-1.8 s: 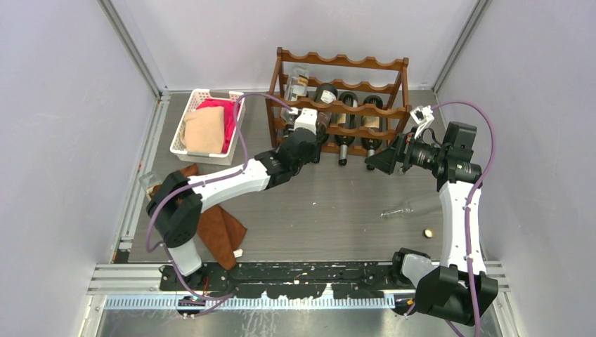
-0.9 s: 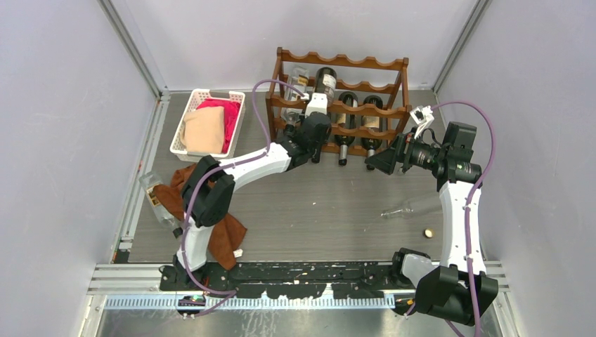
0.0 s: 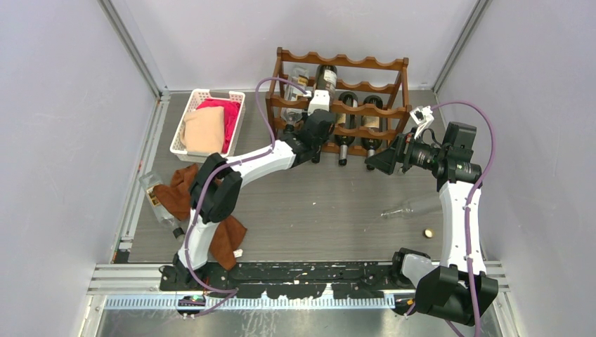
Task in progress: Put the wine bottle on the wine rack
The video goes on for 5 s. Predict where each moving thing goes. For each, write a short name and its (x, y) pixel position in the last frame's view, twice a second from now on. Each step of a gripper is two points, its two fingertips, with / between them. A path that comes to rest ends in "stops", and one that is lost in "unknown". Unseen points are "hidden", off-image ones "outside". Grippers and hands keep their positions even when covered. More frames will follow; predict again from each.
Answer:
robot's left gripper: (315, 121)/(323, 122) (315, 121)/(323, 122) (314, 116)/(325, 117) (313, 116)/(325, 117) (313, 119)/(325, 119) (316, 131)/(327, 134) (304, 164)/(314, 170) (280, 188)/(294, 196) (272, 199)/(287, 205) (267, 199)/(284, 205) (263, 199)/(281, 204)
robot's right gripper: (366, 159)/(380, 153) (366, 159)/(380, 153) (366, 159)/(380, 153) (366, 159)/(380, 153) (366, 159)/(380, 153) (366, 160)/(380, 152) (366, 160)/(380, 152) (371, 159)/(386, 154) (389, 158)/(410, 157) (403, 151)/(428, 156) (409, 133)/(430, 142)

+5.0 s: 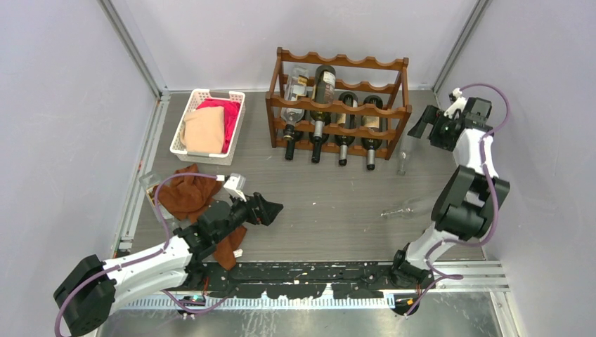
clear empty glass bottle: (407, 143) (407, 143) (408, 143) (411, 144) (414, 147) (414, 151) (411, 165) (402, 179) (380, 181) (357, 178) (345, 179)
robot's left gripper: (263, 199)/(281, 204) (261, 200)/(280, 205) (260, 201)/(280, 206) (261, 201)/(281, 205) (264, 202)/(283, 207) (268, 201)/(284, 205) (273, 200)/(287, 203) (282, 198)/(292, 199) (300, 196)/(306, 194) (320, 183)/(326, 185) (326, 181)/(335, 186)
robot's right gripper: (409, 134)/(431, 143) (407, 130)/(431, 139) (402, 132)/(422, 140) (407, 136)/(423, 141) (410, 139)/(424, 147) (413, 137)/(425, 146) (413, 154)/(426, 163) (395, 173)/(405, 177) (372, 178)/(378, 177) (347, 174)/(353, 169) (339, 176)/(343, 171)

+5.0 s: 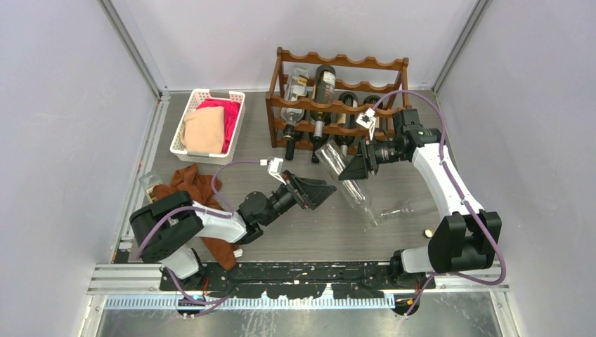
clear empty glass bottle: (345, 179) (343, 179) (342, 181) (340, 183) (337, 184) (335, 185) (334, 185) (329, 184) (314, 180) (307, 177) (306, 171)
robot's left gripper: (326, 181)/(335, 186) (323, 174)/(331, 184) (318, 173)/(326, 186) (315, 173)/(324, 184) (319, 165)/(329, 175) (323, 158)/(330, 169) (325, 156)/(328, 163) (320, 155)/(323, 160) (302, 153)/(306, 157) (293, 150)/(296, 152) (294, 145)/(296, 147)
robot's right gripper: (339, 177)/(343, 171) (338, 177)/(341, 171) (335, 179)/(338, 172) (331, 180)/(334, 173) (330, 184)/(331, 175) (328, 189)/(328, 178) (328, 188)/(327, 178) (326, 189)/(328, 174) (333, 206)/(339, 188) (332, 216)/(334, 203) (328, 206)/(329, 197)

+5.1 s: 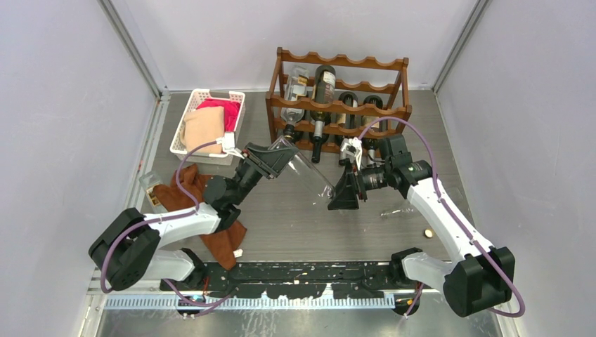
clear empty glass bottle: (305, 170) (307, 168) (308, 166) (308, 165) (308, 165) (309, 166) (312, 170) (316, 172) (321, 177) (330, 183) (333, 184)
robot's left gripper: (294, 144)/(296, 147) (295, 140)/(297, 143) (295, 139)/(297, 141) (295, 138)/(297, 141) (295, 138)/(297, 141) (295, 138)/(296, 141) (291, 139)/(293, 140) (287, 151)/(291, 150) (266, 158)/(272, 158) (245, 144)/(268, 152) (252, 132)/(270, 145)
robot's right gripper: (328, 207)/(329, 197) (327, 209)/(327, 198) (325, 203)/(326, 187) (321, 196)/(322, 182) (320, 196)/(321, 183) (320, 195)/(320, 187) (322, 194)/(323, 186) (329, 189)/(331, 181) (338, 196)/(340, 186) (346, 203)/(350, 192) (349, 204)/(354, 193)

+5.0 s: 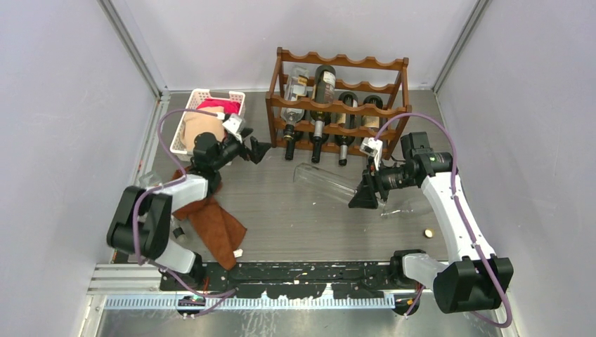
dark wine bottle with white label: (322, 96) (322, 96) (322, 96) (322, 96) (321, 97) (319, 102) (317, 106) stops
clear empty glass bottle: (333, 184) (334, 185) (335, 185) (340, 182) (345, 179) (359, 170) (365, 159) (369, 147) (359, 144) (349, 128) (350, 116)
robot's left gripper: (253, 130)/(271, 143) (259, 108)/(271, 122) (269, 107)/(275, 119) (273, 109)/(276, 115) (271, 111)/(274, 116) (268, 120)/(273, 125) (269, 128)/(273, 133) (265, 129)/(276, 139) (249, 129)/(266, 138) (232, 153)/(253, 163) (227, 165)/(248, 174)
robot's right gripper: (349, 204)/(354, 193) (349, 204)/(354, 193) (350, 204)/(355, 193) (351, 203)/(355, 193) (358, 198)/(364, 189) (365, 188)/(375, 180) (370, 181)/(382, 175) (371, 163)/(384, 160) (360, 162)/(374, 159) (348, 148)/(364, 144) (342, 139)/(360, 138)

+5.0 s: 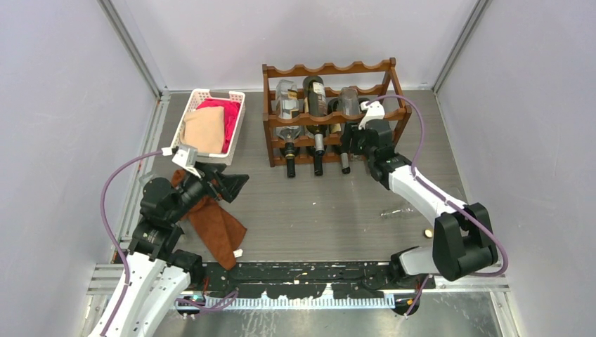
clear empty glass bottle: (350, 115) (346, 110) (346, 107) (346, 106) (347, 105) (348, 105) (349, 108) (347, 106) (348, 103) stops
robot's right gripper: (342, 138)/(359, 137) (340, 131)/(357, 130) (338, 129)/(355, 128) (339, 128)/(356, 127) (338, 126)/(355, 126) (337, 125)/(355, 125) (339, 125)/(355, 125) (339, 125)/(355, 124) (342, 124)/(358, 121) stops

